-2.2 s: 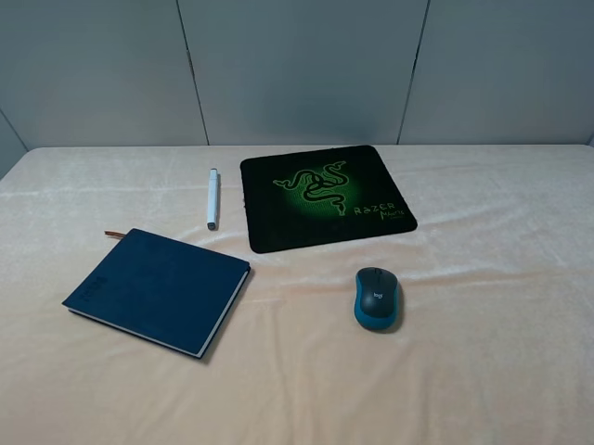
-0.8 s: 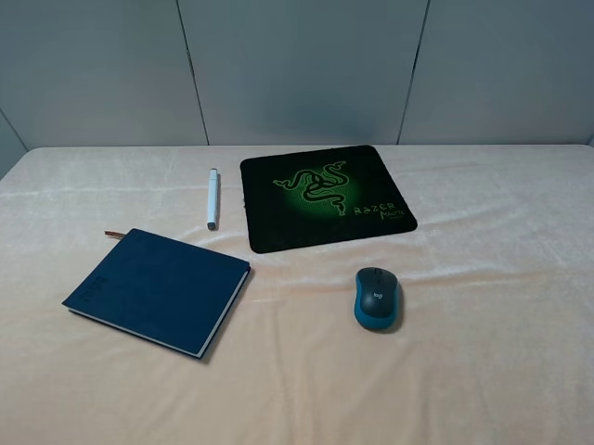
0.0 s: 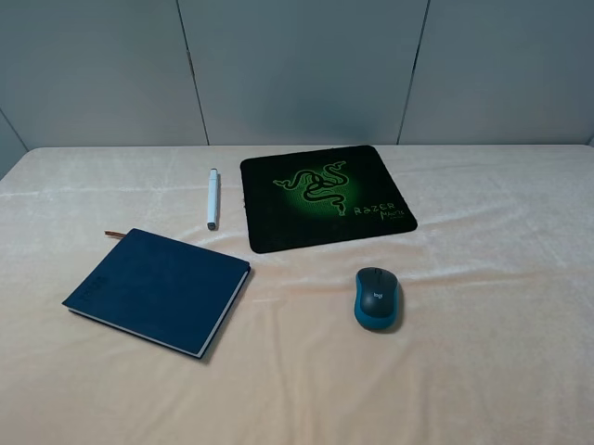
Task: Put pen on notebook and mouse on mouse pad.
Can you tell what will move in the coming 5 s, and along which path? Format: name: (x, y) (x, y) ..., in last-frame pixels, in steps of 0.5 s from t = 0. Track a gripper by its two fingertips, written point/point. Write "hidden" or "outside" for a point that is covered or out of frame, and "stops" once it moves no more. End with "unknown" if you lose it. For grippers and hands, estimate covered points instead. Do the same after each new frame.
white marker pen: (213, 198) (213, 198) (213, 198) (213, 198) (213, 198) (213, 198) (213, 198) (213, 198) (213, 198) (211, 197) (203, 180)
left gripper: outside outside (0, 125)/(31, 125) (41, 148)/(93, 149) (112, 177)/(184, 181) (167, 190)/(231, 193) (181, 199)/(236, 201) (191, 202)/(229, 204) (200, 206)/(221, 206) (204, 205)/(216, 206) (195, 188)/(208, 189)

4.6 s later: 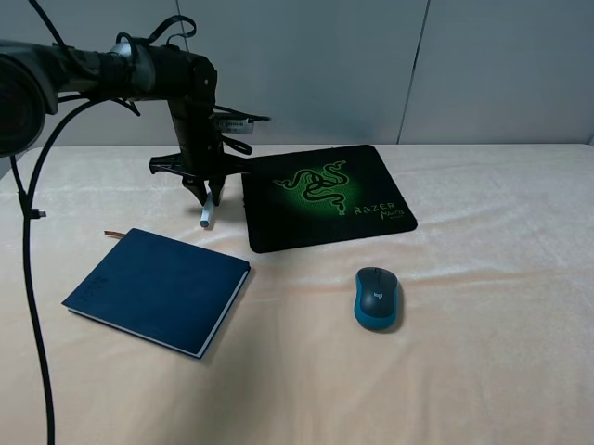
white marker pen: (211, 196) (200, 175) (187, 166) (165, 204) (140, 255) (143, 278) (150, 289) (153, 294) (154, 293) (158, 294) (162, 295)
left gripper: (204, 204)/(216, 205) (191, 182)/(205, 183) (176, 173)/(192, 175) (152, 211)/(170, 214) (125, 261)/(144, 266) (128, 286)/(147, 290) (136, 296)/(154, 300) (140, 299)/(158, 303) (139, 299)/(159, 303) (128, 300)/(171, 304) (114, 302)/(182, 307)

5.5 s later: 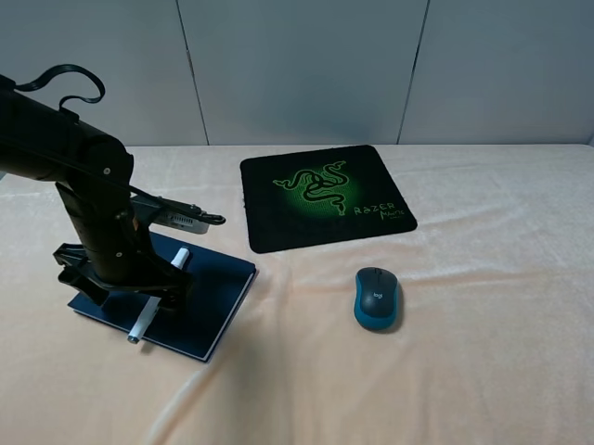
left gripper: (100, 305)/(177, 313) (76, 286)/(155, 310) (41, 259)/(101, 277) (7, 233)/(48, 243) outside outside outside outside outside outside outside

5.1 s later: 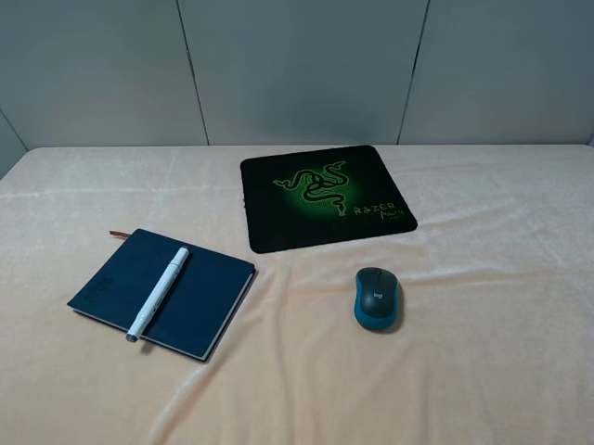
right gripper: outside outside outside outside (404, 249)/(481, 239) (380, 274)/(453, 264) (356, 283)/(425, 273) (351, 296)/(418, 286) (347, 302)/(415, 295) (341, 303)/(410, 300) (353, 304)/(401, 300)

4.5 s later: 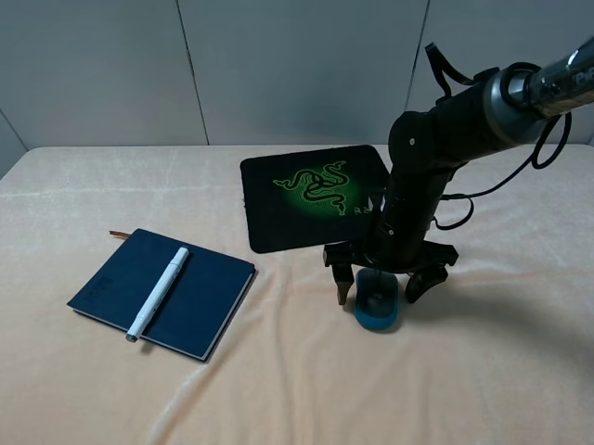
blue and grey mouse: (376, 299) (378, 298) (379, 298) (380, 256) (381, 215) (378, 181) (358, 175) (339, 170) (336, 174) (340, 182) (339, 182)
right gripper: (341, 303)/(409, 300) (354, 304)/(400, 300) (355, 304)/(401, 300) (355, 263)/(403, 258) (355, 223)/(406, 216) (351, 189)/(403, 181) (336, 181)/(380, 174) (320, 173)/(358, 167) (318, 177)/(353, 171) (322, 185)/(358, 179) (317, 185)/(361, 178)

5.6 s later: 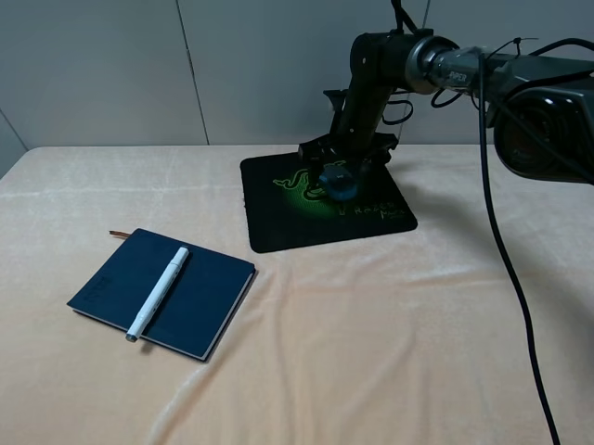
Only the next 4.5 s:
right gripper: (311, 186)/(365, 177) (328, 163)/(389, 154) (345, 140)/(413, 131) (379, 137)/(455, 129) (483, 215)/(567, 212) outside outside outside outside outside

